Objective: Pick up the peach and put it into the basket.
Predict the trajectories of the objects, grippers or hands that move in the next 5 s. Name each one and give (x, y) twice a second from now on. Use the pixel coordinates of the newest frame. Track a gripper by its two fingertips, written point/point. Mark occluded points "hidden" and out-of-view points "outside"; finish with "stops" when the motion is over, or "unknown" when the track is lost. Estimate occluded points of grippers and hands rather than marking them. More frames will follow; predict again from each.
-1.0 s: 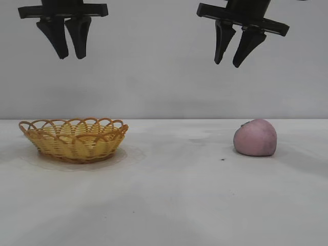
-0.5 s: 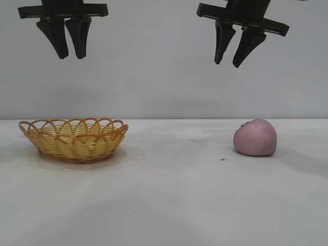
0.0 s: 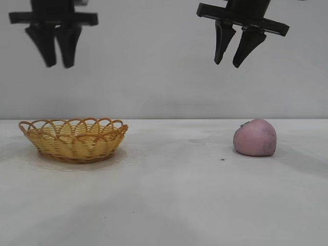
yellow wicker basket: (74, 140) (74, 140) (75, 140) (109, 128) (136, 125) (139, 148) (139, 151) stops
left gripper: (50, 67)/(68, 67) (29, 104)/(46, 106) (41, 137)/(49, 137) (61, 128)/(71, 125) (74, 126)/(89, 118) (68, 148)/(96, 133) (18, 100)/(51, 87) outside outside outside outside
right gripper: (217, 64)/(236, 67) (217, 64)/(236, 67) (217, 64)/(236, 67) (216, 64)/(235, 67) (215, 64)/(234, 68) (215, 64)/(234, 68) (215, 64)/(234, 68) (215, 64)/(234, 68) (216, 65)/(235, 69) (217, 66)/(236, 70) (237, 101)/(257, 102)

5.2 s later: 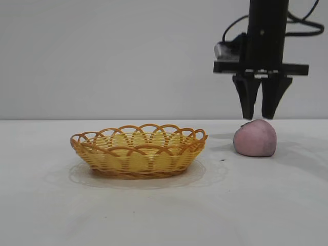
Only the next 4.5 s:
pink peach: (255, 138) (231, 106) (192, 122) (153, 139) (146, 142) stops
right gripper: (248, 119)/(268, 118) (220, 97)/(229, 96) (174, 99)/(196, 100) (129, 100)/(163, 103) outside outside outside outside outside outside

